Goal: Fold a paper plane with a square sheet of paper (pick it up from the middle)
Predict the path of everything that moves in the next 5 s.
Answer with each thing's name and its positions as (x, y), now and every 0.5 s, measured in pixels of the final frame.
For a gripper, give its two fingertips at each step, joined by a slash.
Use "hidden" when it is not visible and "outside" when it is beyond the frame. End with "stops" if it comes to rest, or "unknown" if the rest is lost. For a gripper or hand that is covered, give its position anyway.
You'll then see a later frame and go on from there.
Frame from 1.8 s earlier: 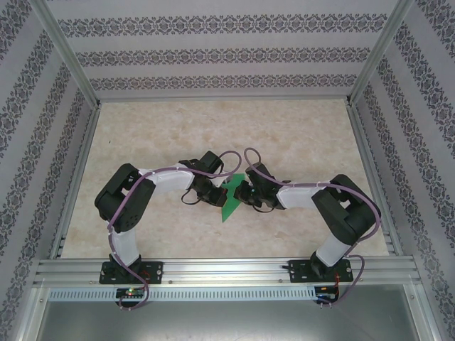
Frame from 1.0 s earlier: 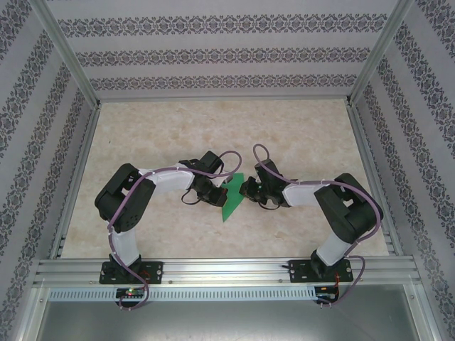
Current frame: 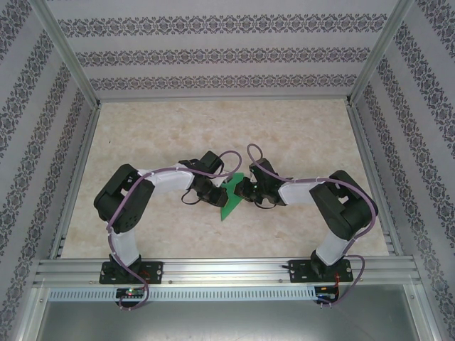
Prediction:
robot's left gripper: (221, 203)/(224, 204) (221, 192)/(222, 193) (224, 206)/(224, 206) stops
robot's right gripper: (235, 193)/(236, 194) (235, 193)/(236, 194) (234, 193)/(236, 194) (232, 197)/(233, 198) (236, 195)/(237, 196) (240, 195)/(241, 195) (240, 191)/(241, 191) (235, 199)/(236, 199) (227, 209)/(227, 210) (222, 211)/(223, 211) (221, 215)/(221, 216)

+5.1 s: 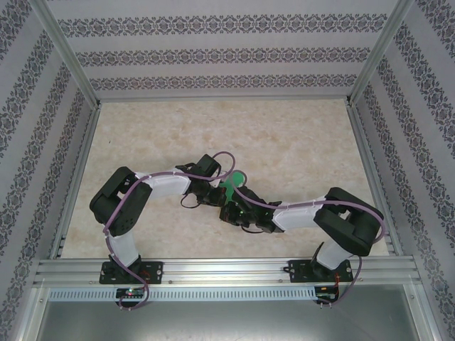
robot's left gripper: (222, 204)/(223, 204) (222, 204)/(223, 204) (223, 189)/(225, 189) (220, 193)/(221, 193) (214, 197)/(217, 197) (214, 209)/(222, 212) (209, 212)/(219, 216) (209, 211)/(218, 215) (211, 210)/(220, 214) (199, 198)/(209, 200) (199, 201)/(208, 203)
robot's right gripper: (220, 216)/(221, 216) (222, 218)/(223, 219) (243, 193)/(249, 197) (228, 193)/(234, 196) (225, 197)/(229, 198) (223, 199)/(224, 200) (220, 195)/(221, 196) (221, 194)/(225, 197) (221, 193)/(225, 195) (219, 195)/(225, 196) (219, 200)/(224, 200)

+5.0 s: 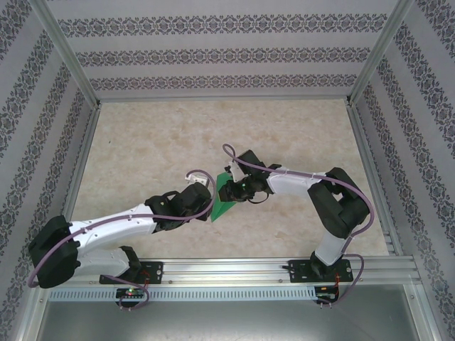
robot's left gripper: (199, 201)/(208, 203) (212, 208)/(222, 212) (214, 207)/(221, 210) (211, 209)/(219, 211) (212, 208)/(217, 210) (210, 206)/(218, 208) (212, 207)/(216, 208) (212, 207)/(216, 208) (213, 208)/(214, 208) (209, 208)/(209, 208) (209, 208)/(210, 208)
robot's right gripper: (219, 200)/(224, 200) (222, 199)/(223, 199) (221, 196)/(224, 197) (224, 193)/(227, 194) (223, 193)/(226, 194) (223, 191)/(224, 191) (222, 191)/(224, 191) (222, 191)/(224, 192) (221, 191)/(225, 192) (222, 182)/(232, 185) (220, 191)/(226, 193)

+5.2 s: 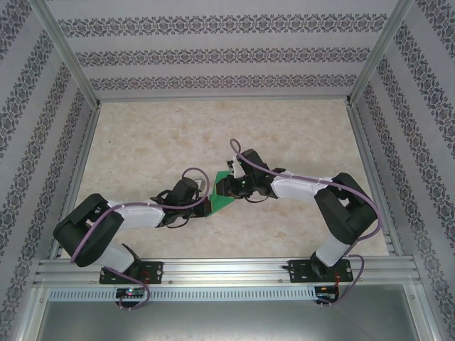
robot's right gripper: (216, 192)/(221, 194) (211, 189)/(215, 190) (213, 189)/(217, 190) (214, 190)/(218, 191) (212, 183)/(215, 185) (210, 187)/(213, 188) (211, 188)/(214, 189) (210, 187)/(214, 189) (211, 173)/(216, 176) (209, 187)/(214, 189) (212, 191)/(217, 193)

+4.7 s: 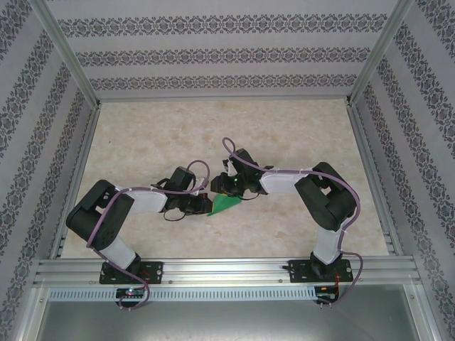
robot's left gripper: (213, 210)/(213, 210) (212, 209)/(214, 209) (216, 209)/(216, 209) (219, 207)/(219, 207) (220, 214)/(220, 214) (221, 215)/(221, 215) (222, 211)/(222, 211) (221, 217)/(221, 217) stops
robot's right gripper: (211, 190)/(216, 192) (212, 192)/(217, 194) (213, 193)/(219, 195) (226, 193)/(232, 195) (236, 204)/(239, 205) (236, 206)/(240, 207) (235, 205)/(239, 206) stops

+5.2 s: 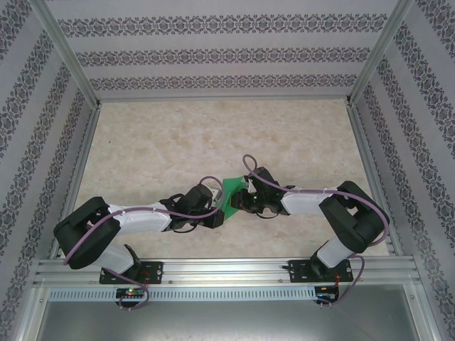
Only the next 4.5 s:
robot's right gripper: (231, 204)/(235, 206) (230, 204)/(235, 206) (230, 202)/(235, 204) (220, 196)/(222, 197) (218, 196)/(220, 197) (220, 191)/(223, 192) (220, 196)/(222, 197) (220, 193)/(222, 194) (220, 196)/(223, 198) (222, 197)/(224, 198)

